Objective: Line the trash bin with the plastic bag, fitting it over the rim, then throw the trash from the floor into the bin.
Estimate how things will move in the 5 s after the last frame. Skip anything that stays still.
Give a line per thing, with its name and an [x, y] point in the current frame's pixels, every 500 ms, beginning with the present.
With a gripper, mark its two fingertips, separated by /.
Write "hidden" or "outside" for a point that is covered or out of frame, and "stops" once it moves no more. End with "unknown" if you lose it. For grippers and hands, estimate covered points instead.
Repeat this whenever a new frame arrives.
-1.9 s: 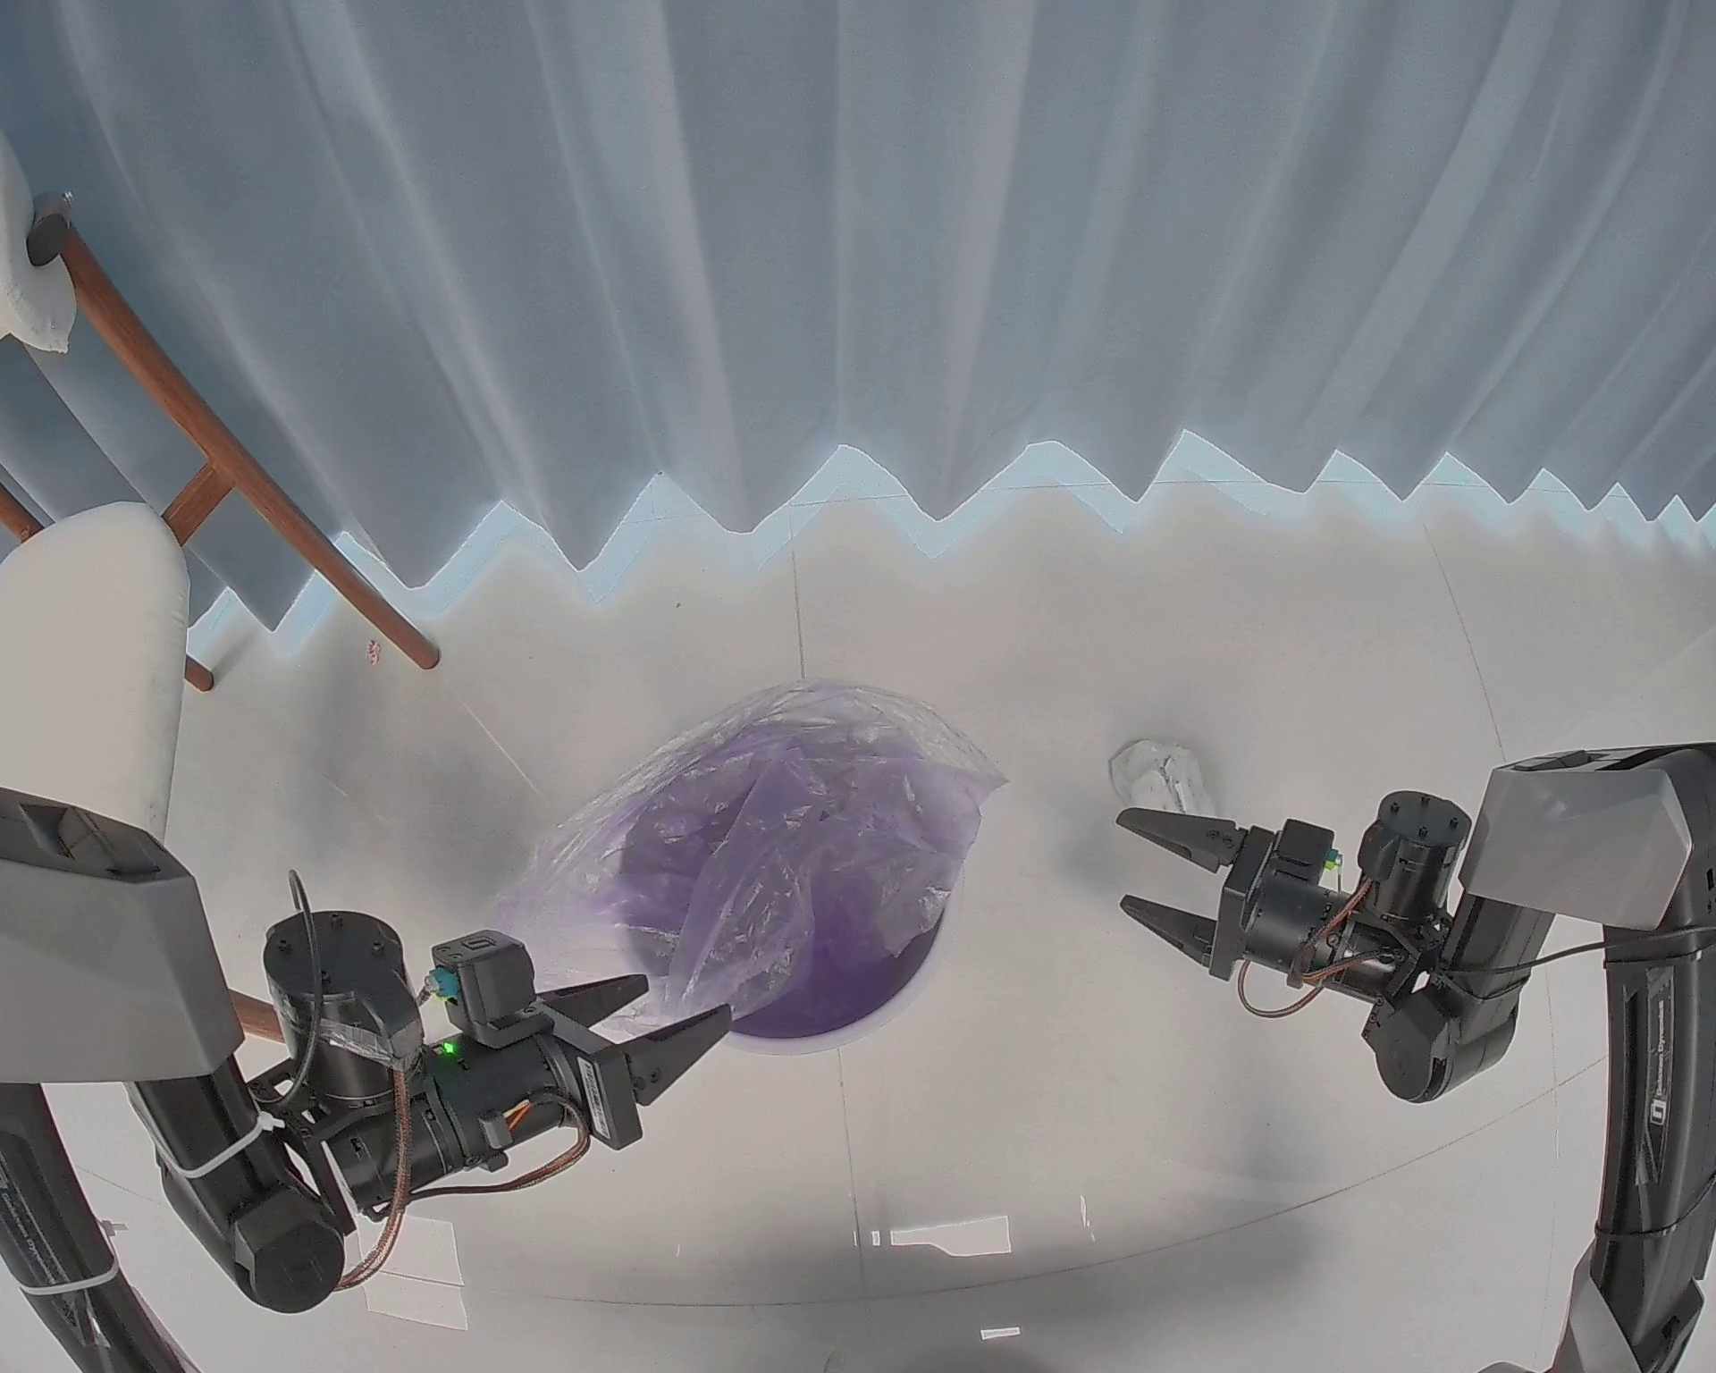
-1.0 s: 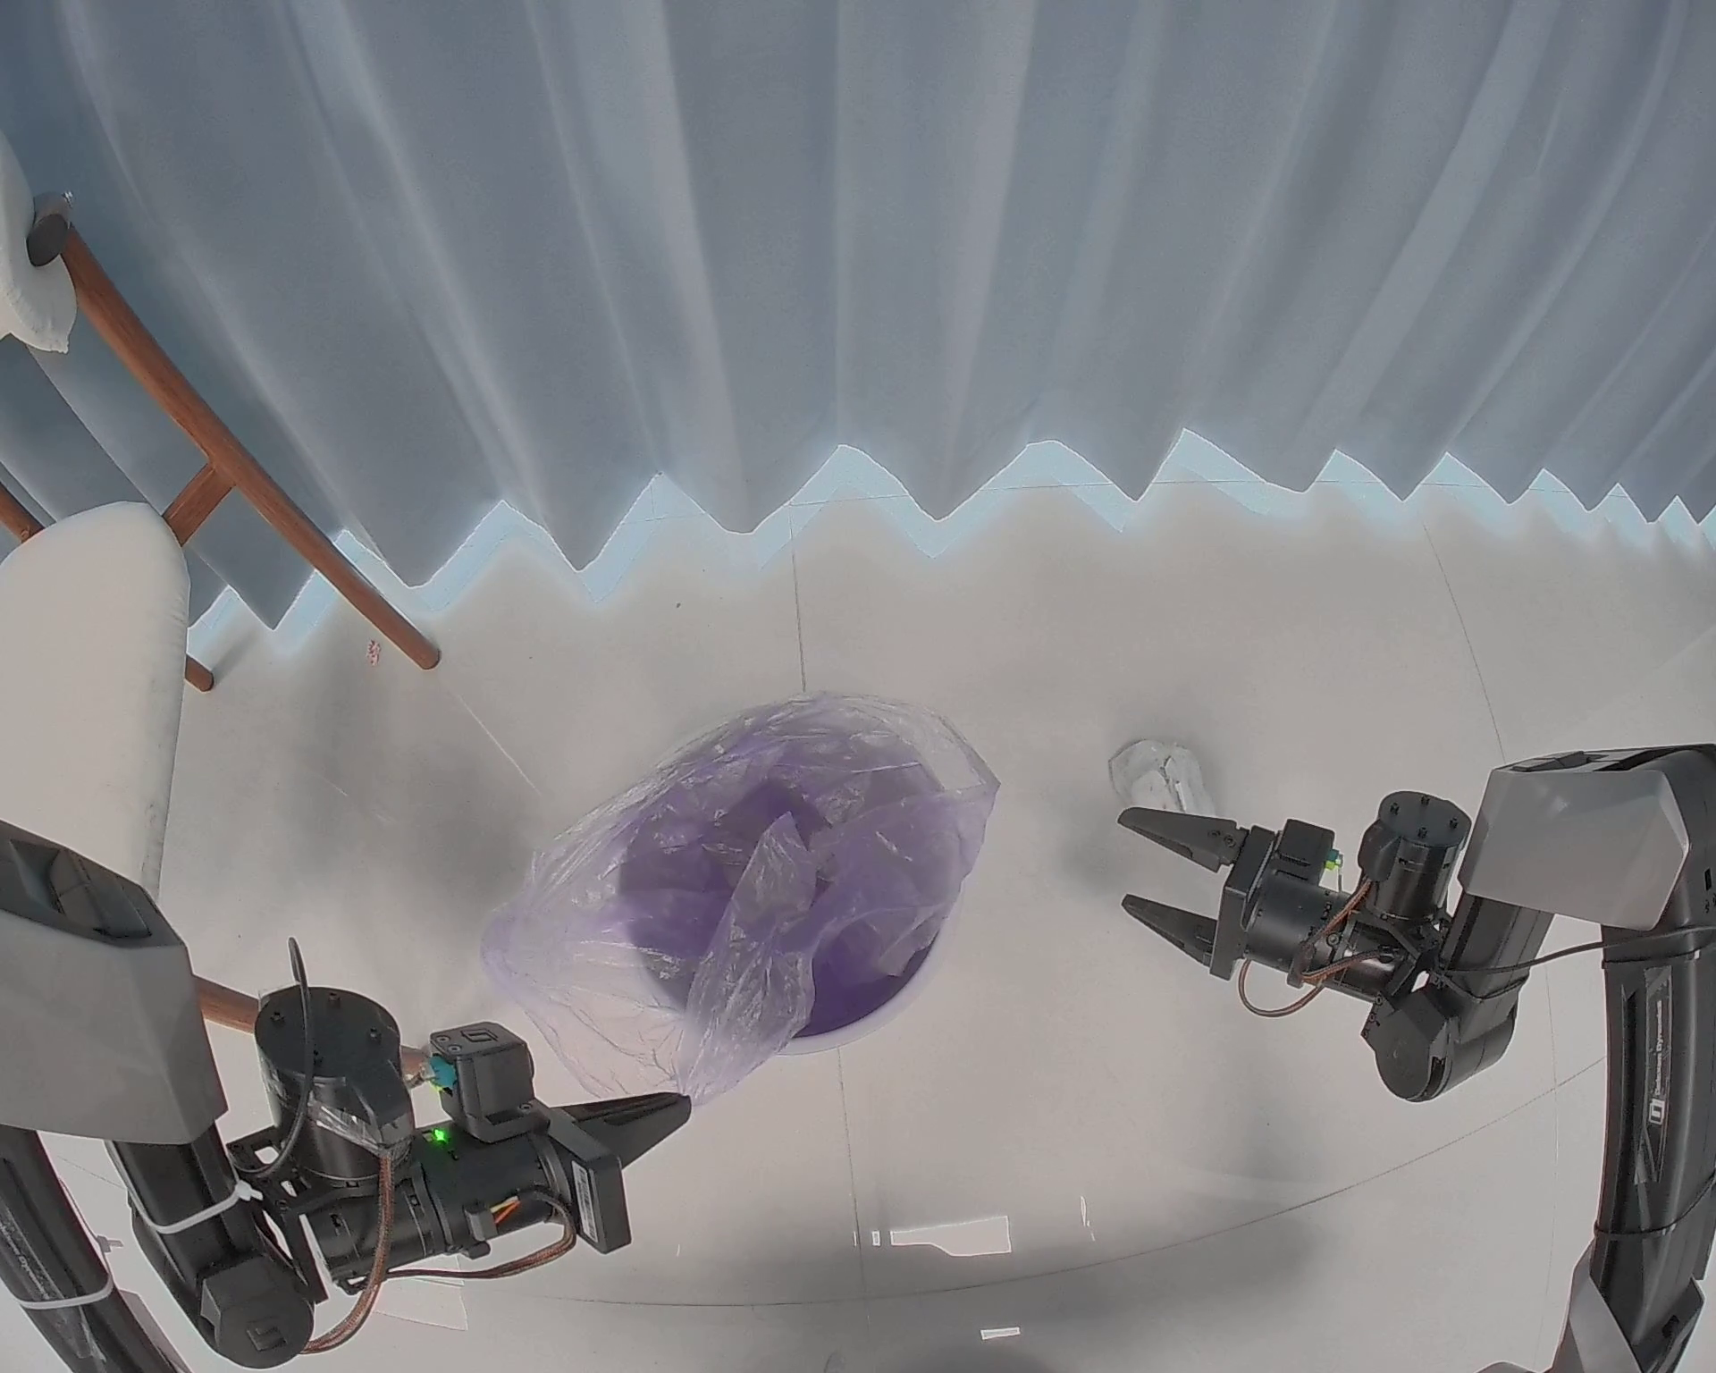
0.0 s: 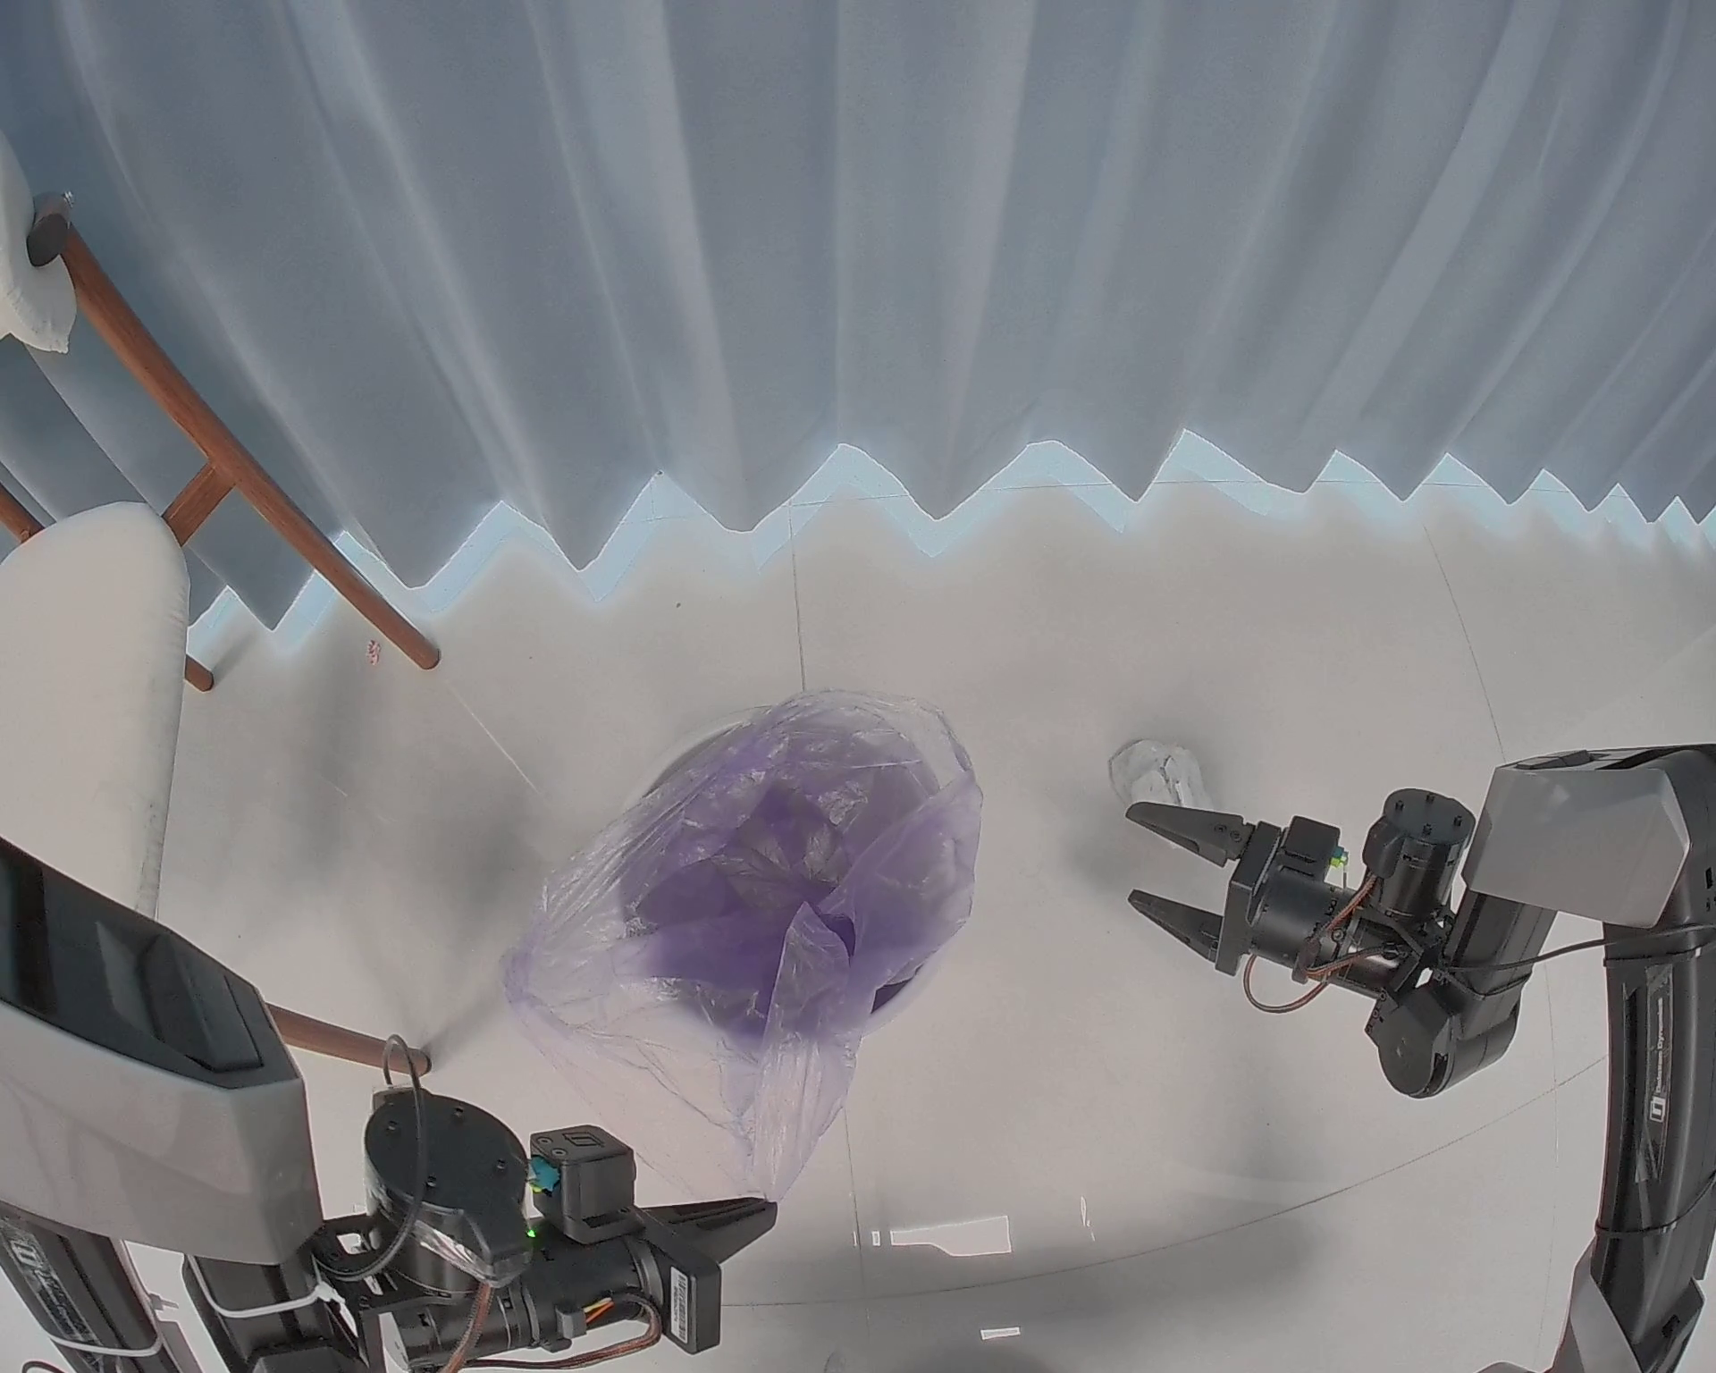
purple plastic bag: [753, 912] [745, 933] [736, 953] [745, 947] [751, 912] [737, 906] [749, 922] [751, 931] [751, 939] stops
robot's left gripper: [763, 1212]/[769, 1216] [751, 1283]/[757, 1286] [738, 1289]/[744, 1292] [661, 1253]/[790, 1309] [645, 1131]/[791, 1159] [618, 1147]/[750, 1140] [714, 1214]/[852, 1211] [644, 1075]/[714, 1051] [647, 1084]/[653, 1083] [634, 1131]/[639, 1130] [606, 1175]/[612, 1174]

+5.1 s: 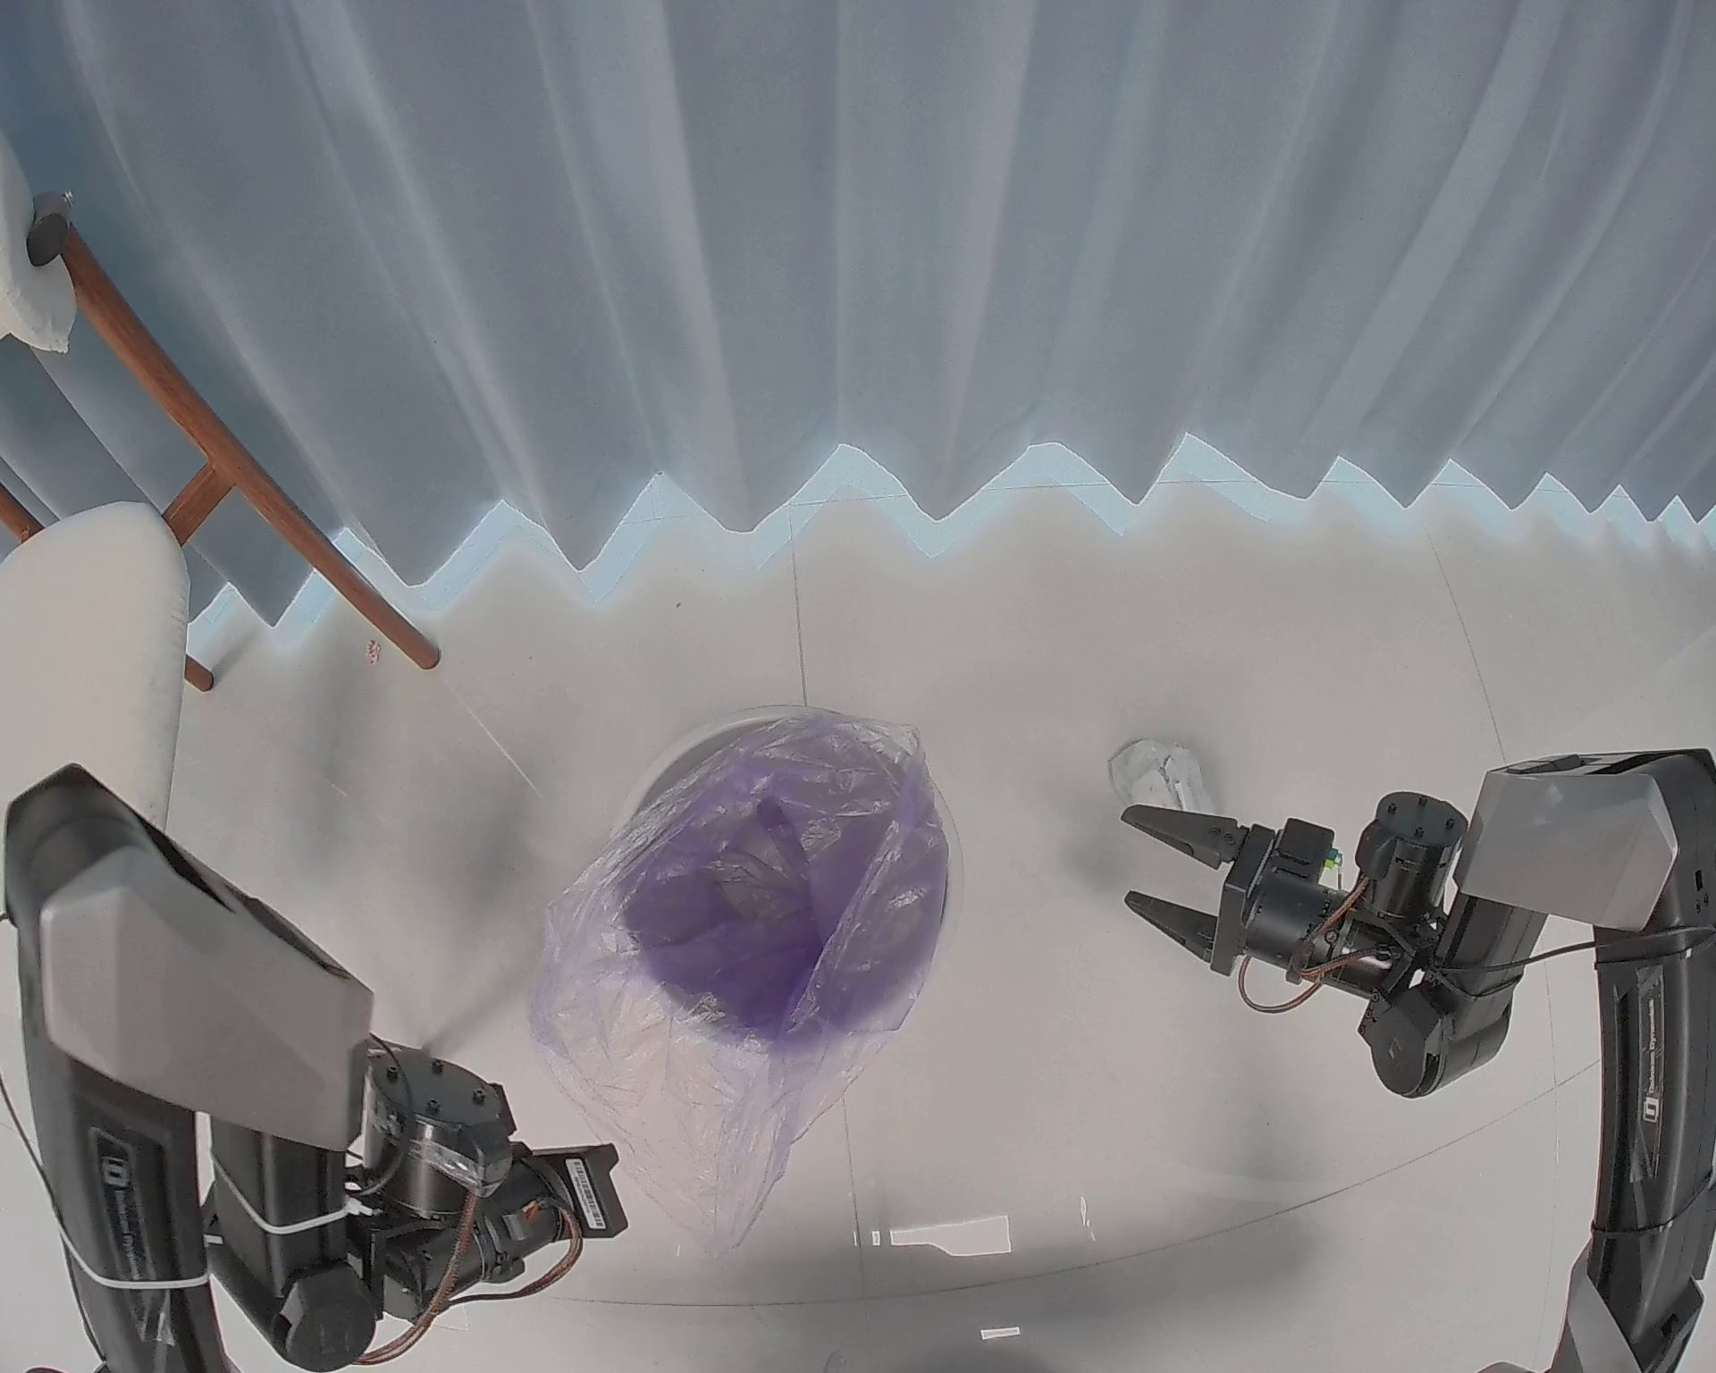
purple plastic bag: [745, 949] [745, 949] [745, 949] [745, 949] [748, 947] [726, 929] [698, 907] [686, 882] [669, 881] [679, 889] [698, 895]
robot's left gripper: [605, 1158]/[611, 1157] [594, 948]/[638, 952] [559, 814]/[707, 867] [607, 821]/[745, 876] [660, 834]/[685, 843] [596, 747]/[603, 749] [594, 717]/[600, 718] [595, 691]/[601, 690] [570, 673]/[576, 672] [590, 686]/[596, 685] [598, 694]/[604, 693]
robot's right gripper: [1130, 824]/[1135, 904] [1129, 826]/[1134, 905] [1128, 827]/[1133, 906] [1127, 827]/[1133, 905] [1127, 827]/[1133, 906] [1127, 829]/[1133, 907] [1125, 832]/[1132, 909] [1085, 836]/[1093, 915] [1016, 857]/[1062, 959] [836, 851]/[955, 920] [771, 918]/[903, 968]

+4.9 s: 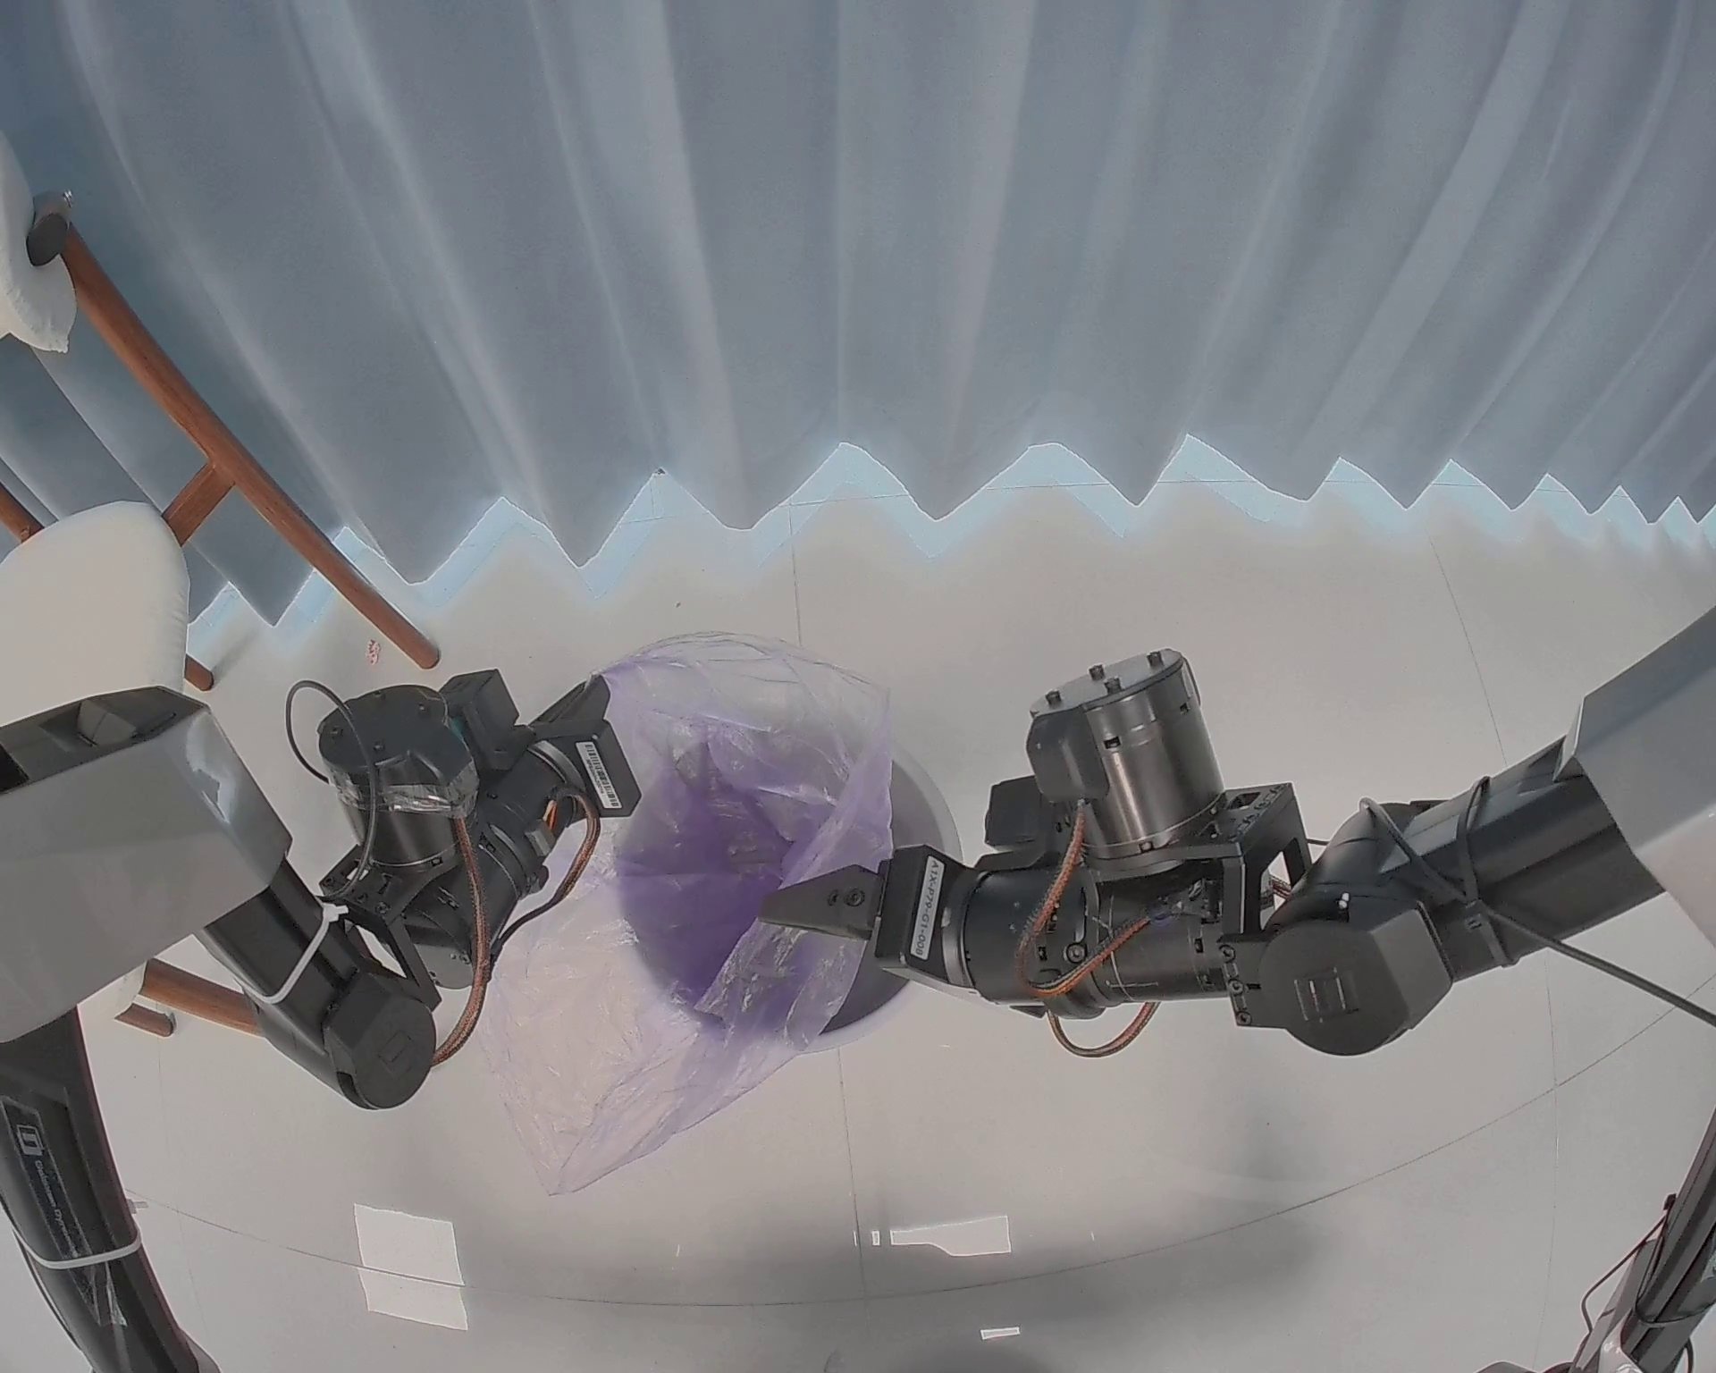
purple plastic bag: [694, 896] [714, 892] [733, 888] [772, 864] [776, 832] [779, 817] [785, 824] stops
robot's left gripper: [596, 693]/[603, 692] [600, 700]/[606, 699] [607, 704]/[613, 704] [613, 707]/[619, 706] [587, 720]/[593, 719] [577, 726]/[582, 725] [582, 749]/[588, 747] [598, 773]/[601, 770] [590, 794]/[593, 791] [594, 796]/[597, 792] [555, 791]/[630, 726]
robot's right gripper: [774, 918]/[906, 969] [828, 941]/[854, 951] [926, 891]/[932, 894] [990, 783]/[996, 787] [1000, 742]/[1005, 747] [993, 753]/[998, 757] [993, 789]/[997, 793] [994, 813]/[998, 817] [1001, 848]/[1005, 852] [991, 854]/[1010, 871] [999, 803]/[1079, 891]

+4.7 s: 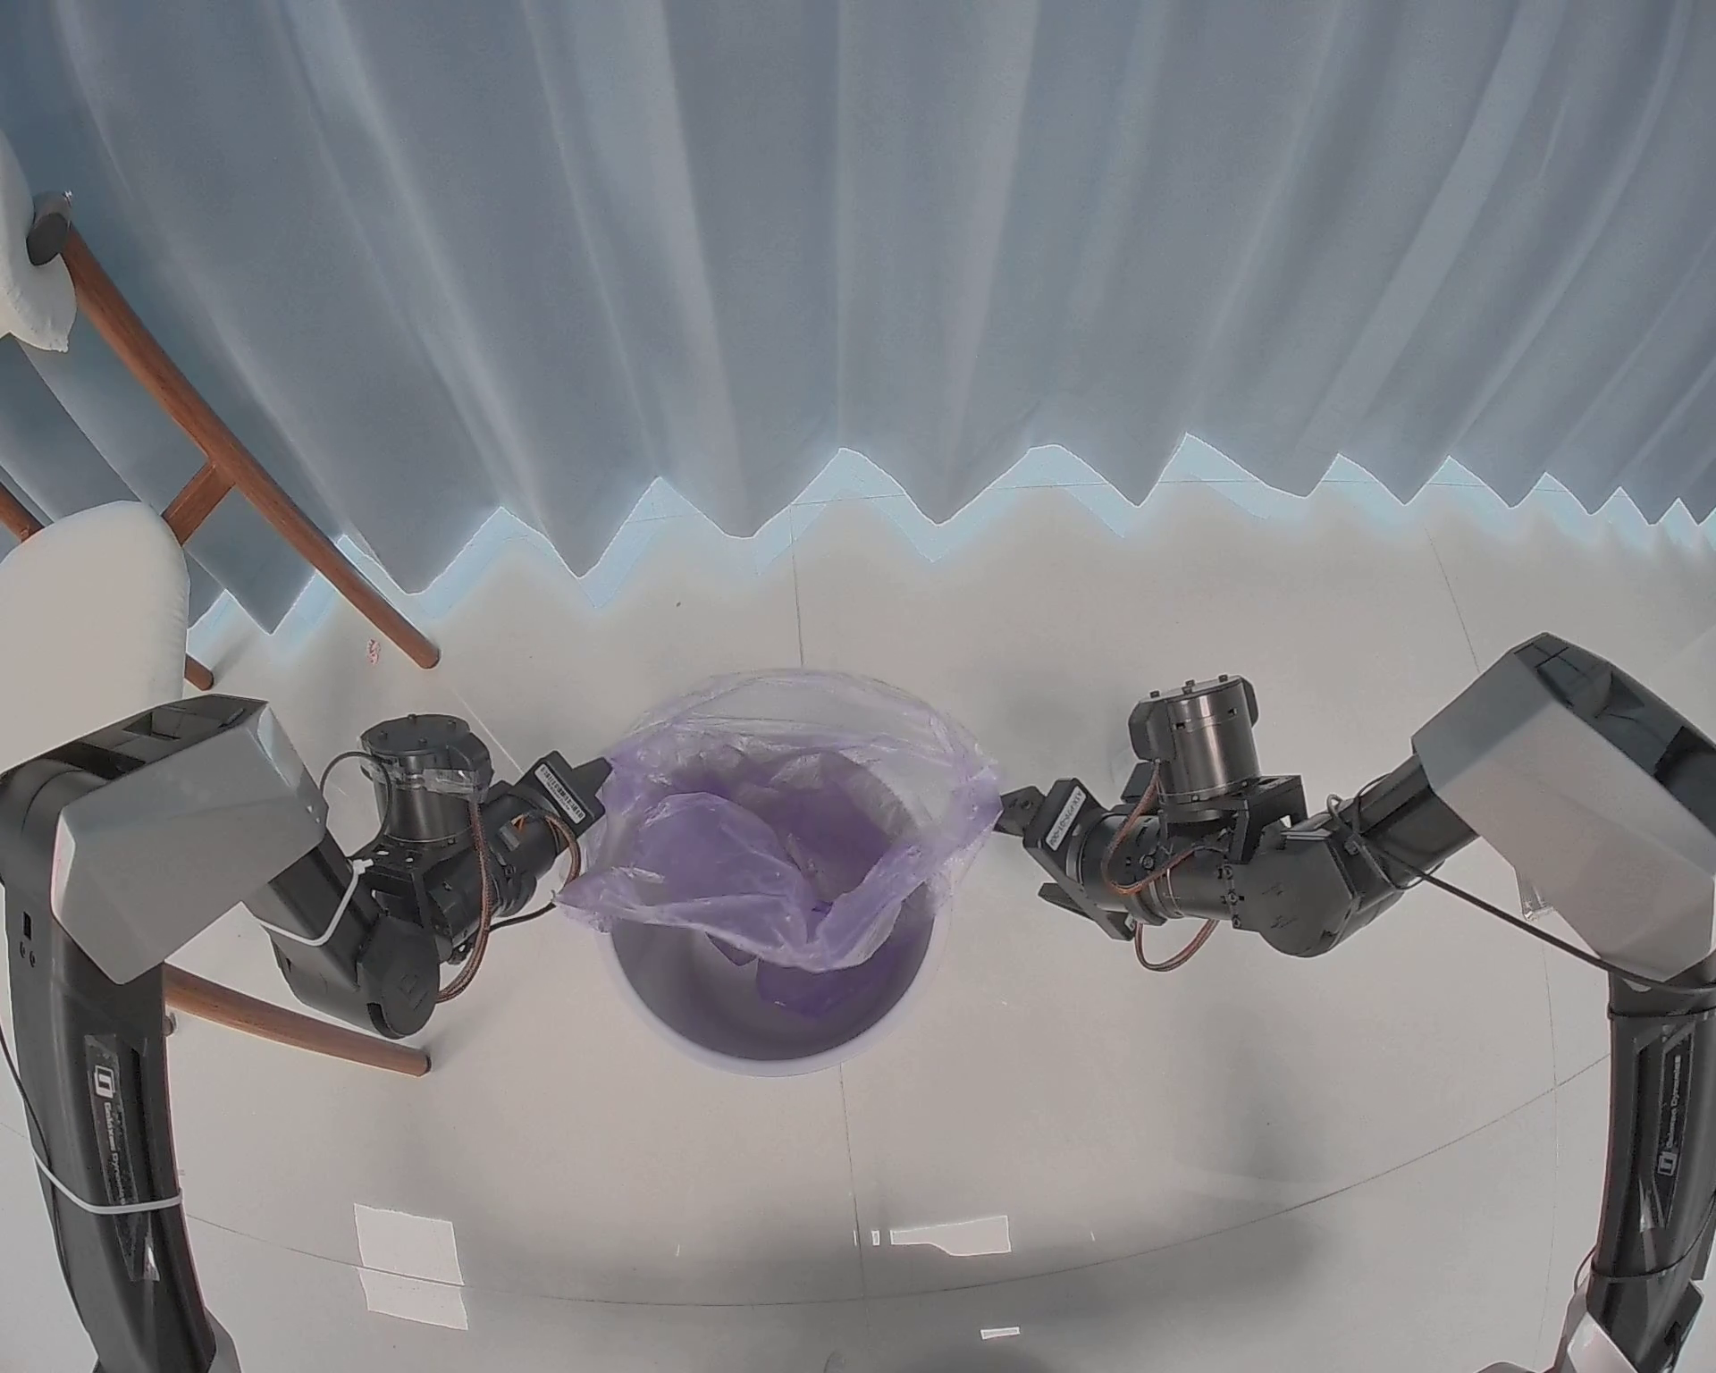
purple plastic bag: [783, 829] [783, 834] [782, 837] [780, 837] [780, 837] [782, 837] [783, 837] [783, 837] [778, 865] [767, 905] [763, 921]
robot's left gripper: [581, 797]/[608, 770] [545, 766]/[622, 705] [500, 660]/[574, 587] [550, 491]/[542, 337] [628, 678]/[623, 521] [527, 783]/[579, 688] [506, 976]/[548, 839] [592, 1008]/[650, 889] [656, 948]/[660, 941] [626, 1070]/[631, 1067] [624, 1112]/[630, 1111]
robot's right gripper: [973, 824]/[1047, 895] [1020, 798]/[1101, 889] [1045, 805]/[1132, 897] [997, 846]/[1088, 948] [899, 841]/[988, 977] [873, 881]/[965, 1012] [879, 888]/[970, 1015] [886, 873]/[977, 991] [920, 958]/[925, 965] [947, 1089]/[954, 1092] [971, 1133]/[978, 1133]

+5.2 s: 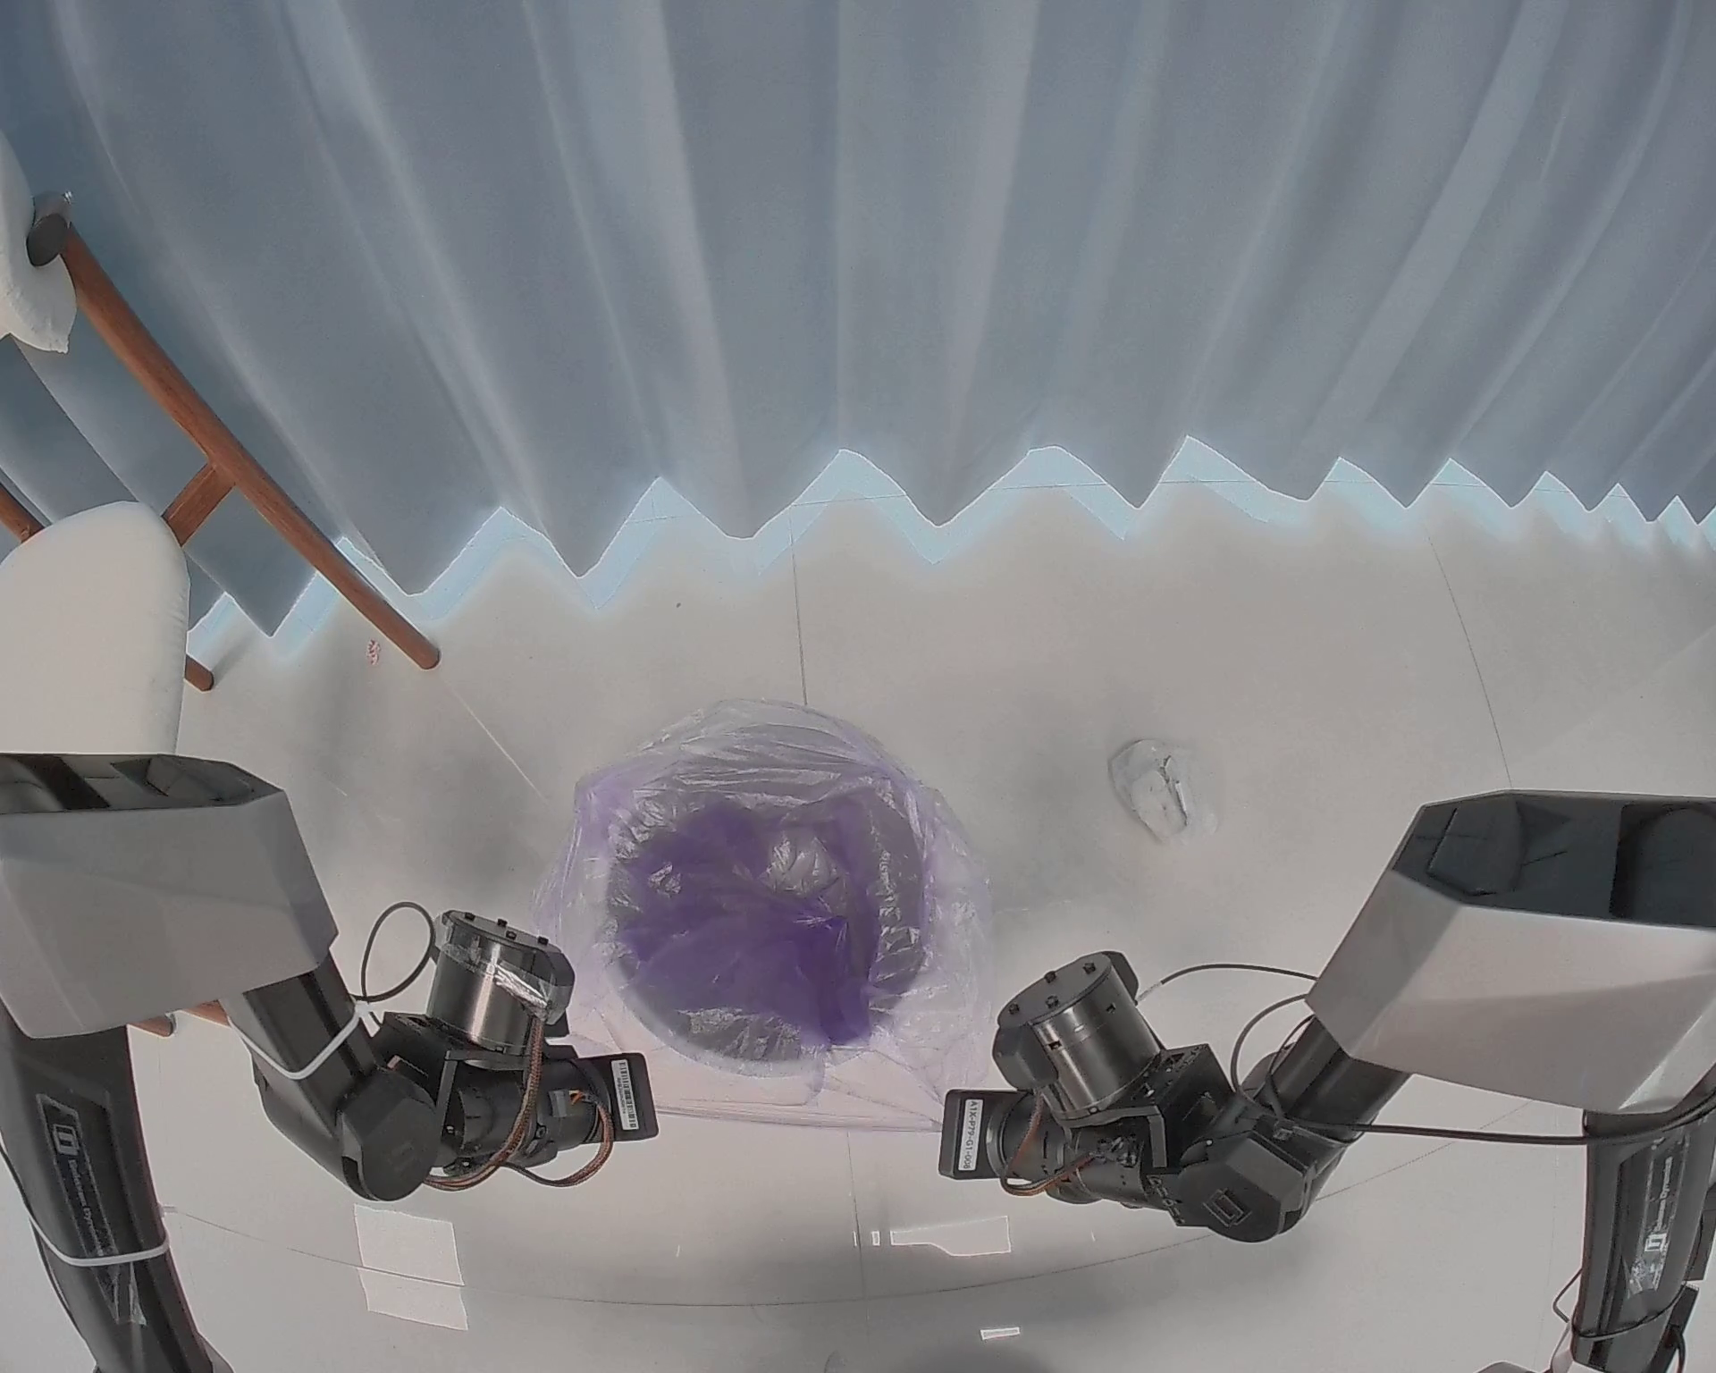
robot's left gripper: [626, 1095]/[632, 1094] [622, 1101]/[627, 1101] [549, 1116]/[670, 1115] [536, 1026]/[652, 1025] [441, 620]/[542, 561] [233, 427]/[293, 330] [235, 438]/[295, 343] [243, 447]/[304, 355] [251, 457]/[316, 374] [249, 452]/[313, 369] [235, 435]/[298, 347]
robot's right gripper: [971, 1120]/[978, 1120] [970, 1087]/[978, 1087] [929, 1127]/[1055, 1118] [937, 1083]/[1064, 1076] [917, 802]/[1050, 806] [900, 718]/[1028, 714] [894, 799]/[1020, 781] [893, 815]/[1002, 797] [981, 762]/[988, 761] [952, 774]/[958, 775] [932, 730]/[1016, 785]

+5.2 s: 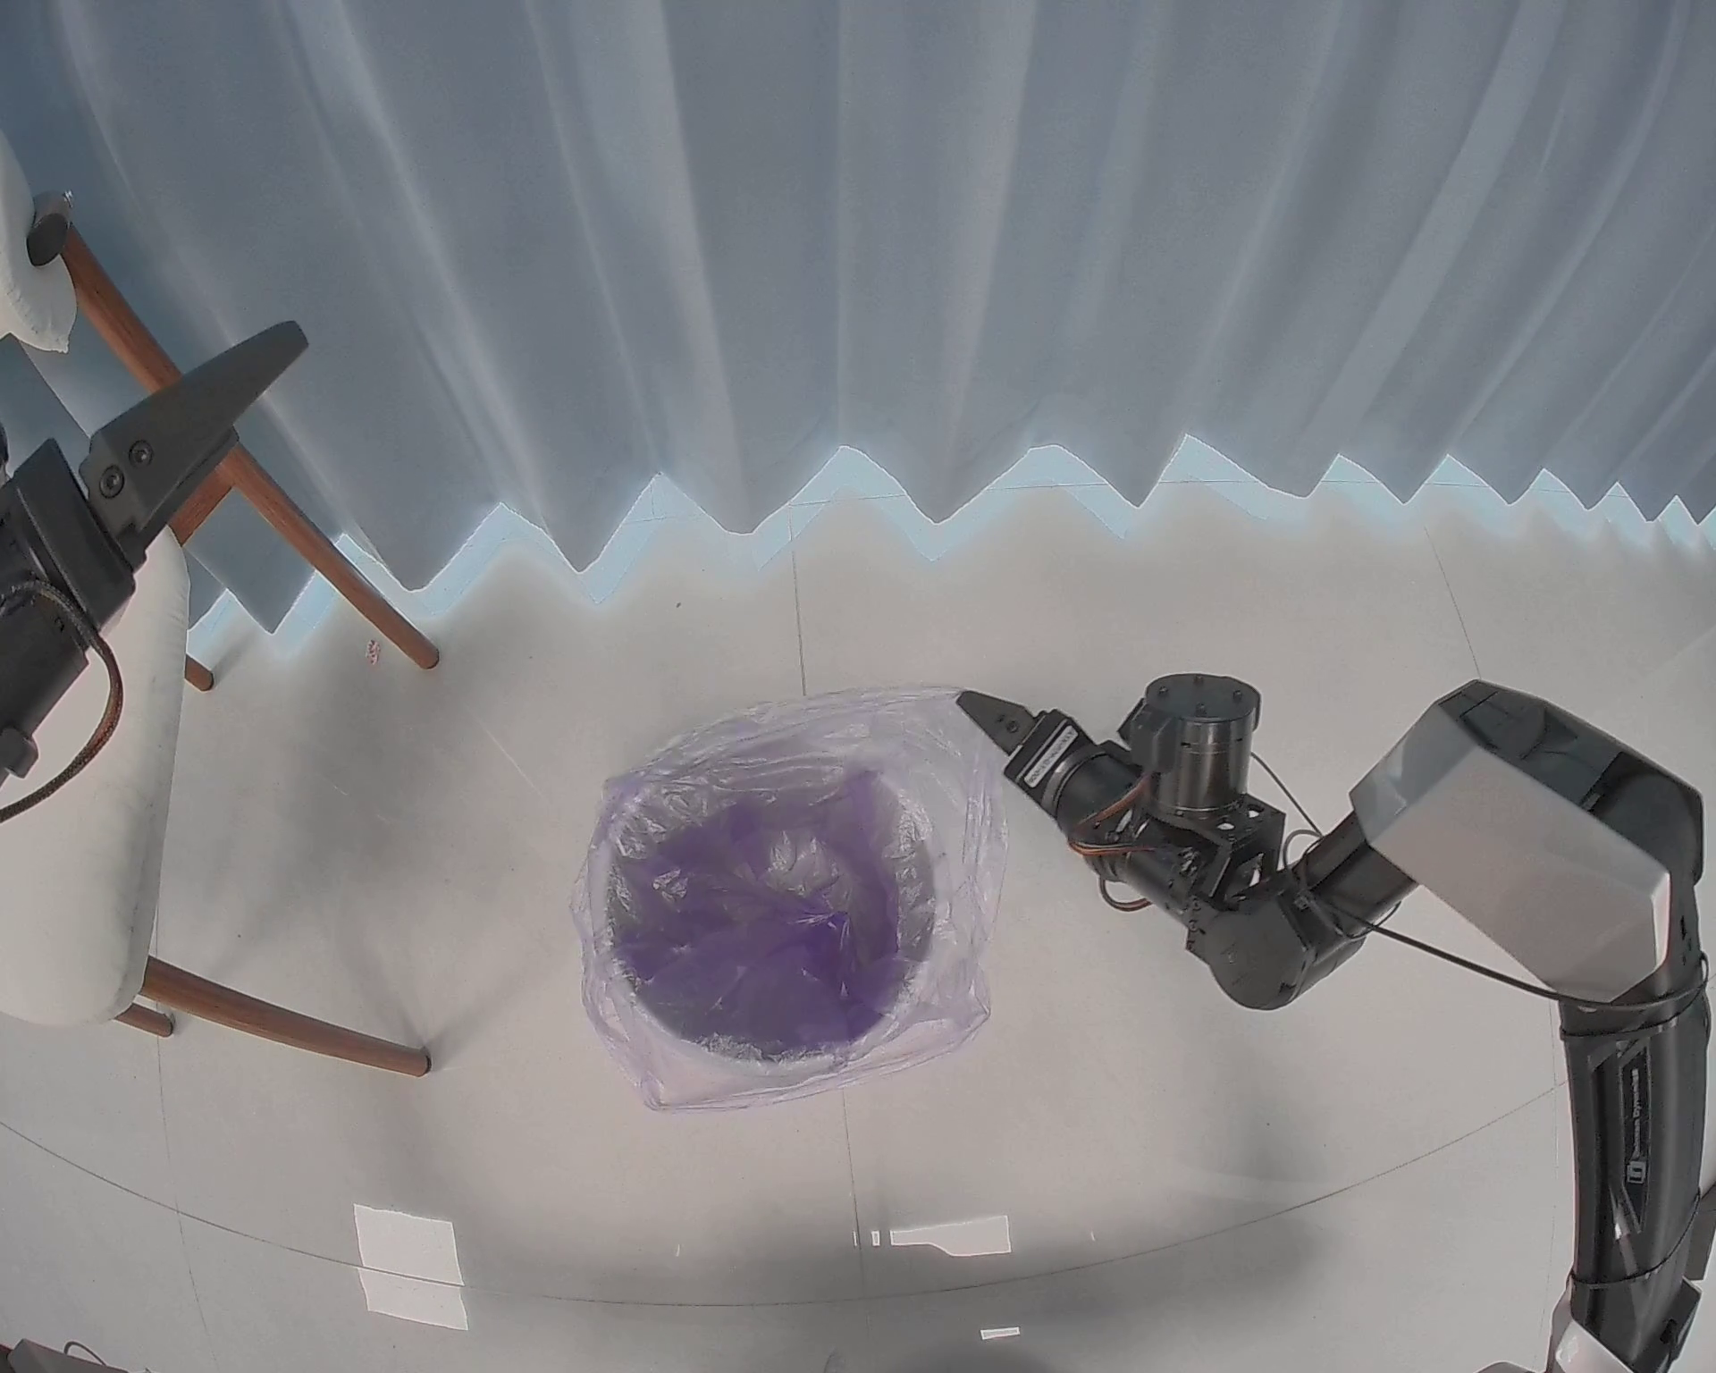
purple plastic bag: [791, 896] [805, 884] [801, 892] [797, 896] [793, 897] [789, 898] [757, 871] [680, 802] [647, 828] [606, 857] [552, 874]
round trash bin: [767, 901] [767, 901] [767, 901] [767, 901] [767, 901] [767, 901] [735, 872] [654, 800] [617, 827] [574, 856] [520, 871]
robot's left gripper: [232, 430]/[294, 341] [245, 403]/[303, 312] [249, 407]/[309, 317] [242, 400]/[300, 309] [243, 399]/[300, 308] [241, 397]/[296, 305] [246, 393]/[300, 302] [246, 406]/[301, 319] [192, 438]/[242, 357] [190, 408]/[245, 321] [158, 417]/[211, 327]
robot's right gripper: [974, 704]/[1048, 775] [1010, 714]/[1082, 787] [983, 708]/[1055, 780] [955, 719]/[1032, 785] [931, 733]/[1008, 798] [959, 662]/[1030, 748] [1052, 757]/[1147, 796] [1071, 809]/[1177, 804] [1057, 826]/[1162, 819] [1085, 803]/[1186, 802] [1045, 818]/[1146, 812]

